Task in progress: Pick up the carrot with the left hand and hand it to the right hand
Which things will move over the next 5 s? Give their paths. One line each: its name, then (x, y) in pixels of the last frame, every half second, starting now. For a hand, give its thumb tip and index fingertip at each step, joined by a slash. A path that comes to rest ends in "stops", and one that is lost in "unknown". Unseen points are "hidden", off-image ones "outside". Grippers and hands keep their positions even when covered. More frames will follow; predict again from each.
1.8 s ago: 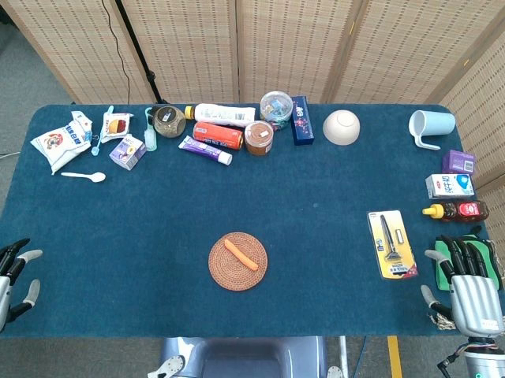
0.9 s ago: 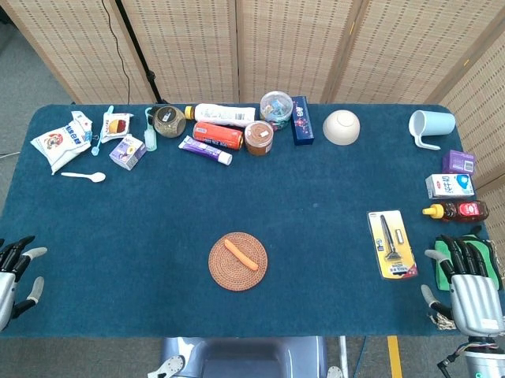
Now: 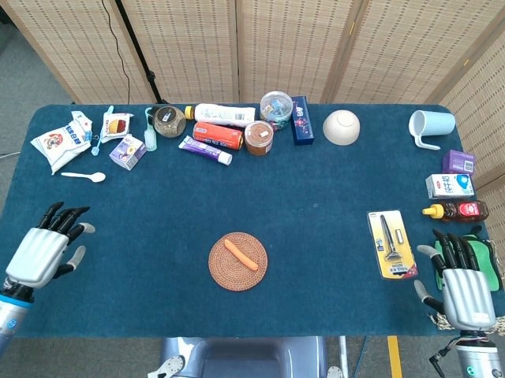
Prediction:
orange clay carrot: (241, 255) (241, 255) (241, 255) (241, 255) (241, 255) (241, 255) (243, 256) (244, 256) (243, 254) (235, 245) (217, 227)
left robot hand: (83, 248)/(94, 231) (134, 242)/(147, 224) (168, 243)/(181, 228) (192, 246)/(204, 234) (215, 250)/(226, 239) (223, 249)/(232, 240) (227, 248)/(234, 242) (230, 248)/(236, 243) (231, 245)/(236, 240) (224, 235)/(229, 230) (205, 215)/(211, 211)
right robot hand: (416, 281)/(418, 248) (417, 281)/(419, 247) (418, 280)/(421, 246) (424, 280)/(427, 246) (429, 280)/(432, 246) (432, 281)/(436, 247) (433, 281)/(438, 247) (434, 281)/(439, 247) (434, 281)/(439, 248) (425, 280)/(428, 248) (394, 277)/(393, 250)

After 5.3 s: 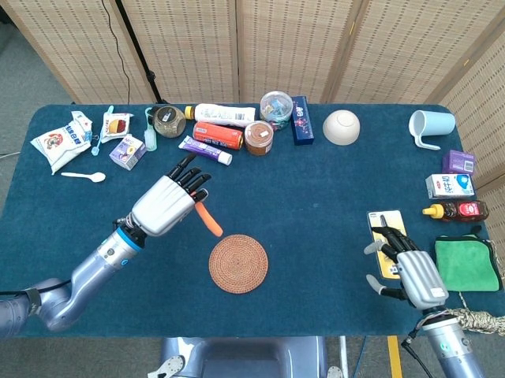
orange clay carrot: (206, 217) (211, 221) (235, 236) (248, 242) (255, 245) (253, 246) stops
left robot hand: (194, 204)/(199, 200) (199, 207)/(204, 203) (226, 222)/(231, 218) (241, 229)/(246, 226) (247, 231)/(253, 228) (247, 234)/(253, 231) stops
right robot hand: (368, 276)/(365, 252) (331, 279)/(327, 254) (299, 275)/(293, 253) (275, 271)/(269, 250) (262, 271)/(259, 247) (257, 270)/(256, 247) (256, 269)/(257, 248) (256, 269)/(257, 250) (256, 269)/(258, 252) stops

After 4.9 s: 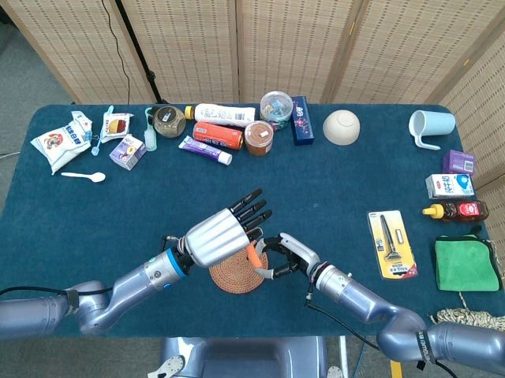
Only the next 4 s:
orange clay carrot: (252, 249) (251, 249) (250, 248) (250, 246) (250, 243) (251, 241) (253, 240) (258, 240) (263, 237)
left robot hand: (245, 237)/(252, 234) (243, 236)/(249, 233) (239, 233)/(246, 230) (235, 230)/(241, 226) (230, 225)/(236, 222) (224, 220)/(230, 217) (213, 211)/(218, 208) (198, 201)/(203, 198) (181, 192)/(185, 189)
right robot hand: (256, 269)/(259, 256) (256, 269)/(260, 258) (258, 268)/(261, 258) (261, 266)/(264, 258) (265, 264)/(267, 257) (269, 263)/(270, 257) (275, 262)/(276, 256) (279, 261)/(282, 255) (283, 260)/(285, 254)

